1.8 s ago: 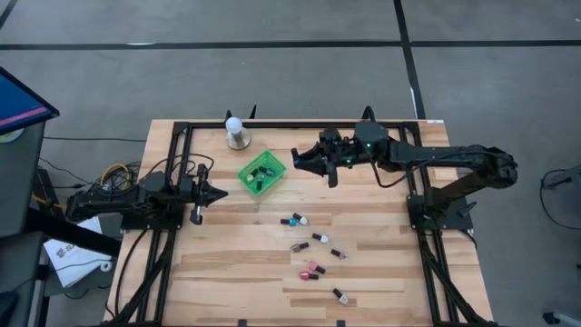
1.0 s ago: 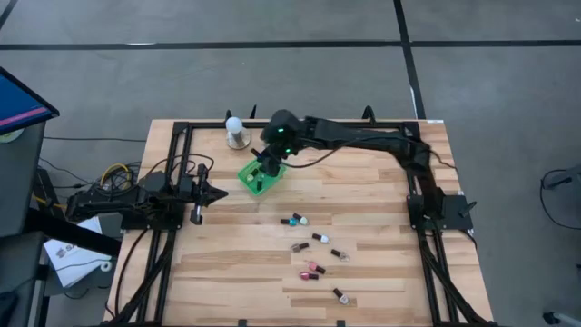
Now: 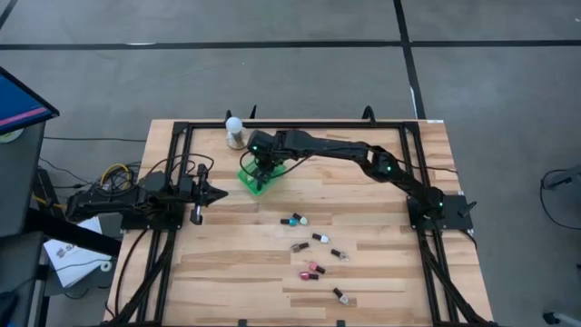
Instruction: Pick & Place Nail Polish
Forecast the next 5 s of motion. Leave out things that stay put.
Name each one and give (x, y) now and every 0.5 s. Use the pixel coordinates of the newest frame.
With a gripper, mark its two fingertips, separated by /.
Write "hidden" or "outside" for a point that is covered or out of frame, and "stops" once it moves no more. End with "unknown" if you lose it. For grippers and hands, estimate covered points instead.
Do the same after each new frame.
robot's right gripper: (263, 164)/(266, 160) (264, 168)/(267, 163) (267, 170)/(269, 166) (267, 170)/(270, 165) (267, 172)/(270, 166) (271, 168)/(277, 154) (289, 157)/(293, 143) (290, 180)/(286, 165) (342, 194)/(311, 181) (347, 214)/(316, 202) (318, 225)/(321, 208)

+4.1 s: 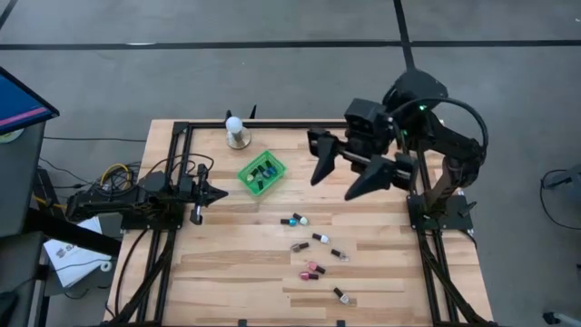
robot's right gripper: (347, 196)/(315, 183) (341, 222)/(314, 210) (320, 228)/(325, 211) (311, 248)/(317, 231) (332, 268)/(339, 253) (336, 263)/(343, 250) (339, 256)/(340, 253) (338, 255)/(339, 253) (317, 218)/(318, 216) (270, 174)/(271, 173) (253, 172)/(254, 170)

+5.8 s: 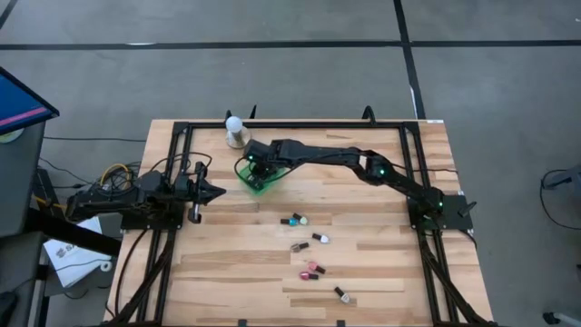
robot's right gripper: (258, 171)/(259, 169) (259, 174)/(261, 171) (257, 177)/(262, 171) (266, 163)/(273, 152) (307, 178)/(312, 165) (318, 223)/(322, 210) (316, 237)/(319, 225) stops

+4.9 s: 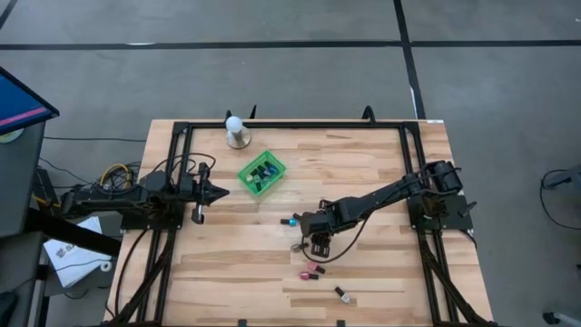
robot's right gripper: (313, 240)/(315, 228) (314, 242)/(317, 230) (318, 238)/(320, 231) (319, 234)/(320, 232) (310, 215)/(311, 213) (270, 177)/(271, 175) (251, 166)/(252, 165) (255, 161)/(256, 159) (257, 164)/(258, 162) (259, 167)/(260, 165) (261, 168)/(263, 165)

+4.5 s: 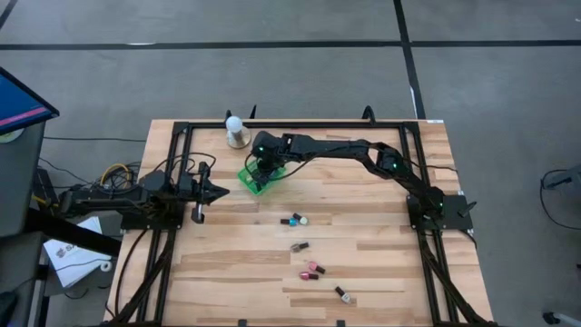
robot's right gripper: (259, 167)/(260, 165) (261, 168)/(263, 165) (263, 166)/(265, 163) (262, 167)/(266, 161) (271, 168)/(275, 159) (300, 208)/(305, 196) (303, 221)/(308, 209) (298, 221)/(304, 208) (299, 222)/(305, 210) stops

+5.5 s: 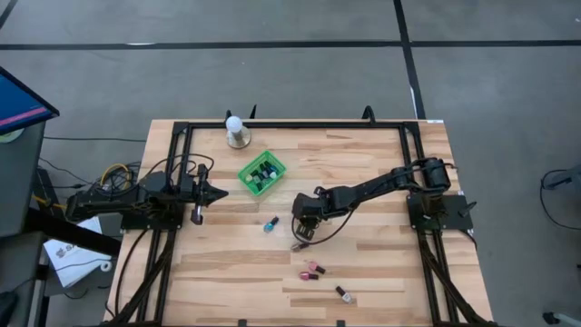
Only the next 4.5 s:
white nail polish bottle: hidden (299, 202) (281, 191) (266, 186) (249, 176) hidden hidden hidden hidden hidden
robot's right gripper: (305, 221)/(307, 216) (301, 208)/(303, 204) (276, 190)/(276, 186) (277, 189)/(275, 186) (248, 182)/(250, 179) (252, 180)/(254, 176) (259, 180)/(261, 176) (258, 178)/(260, 174) (260, 180)/(263, 175) (254, 185)/(258, 174)

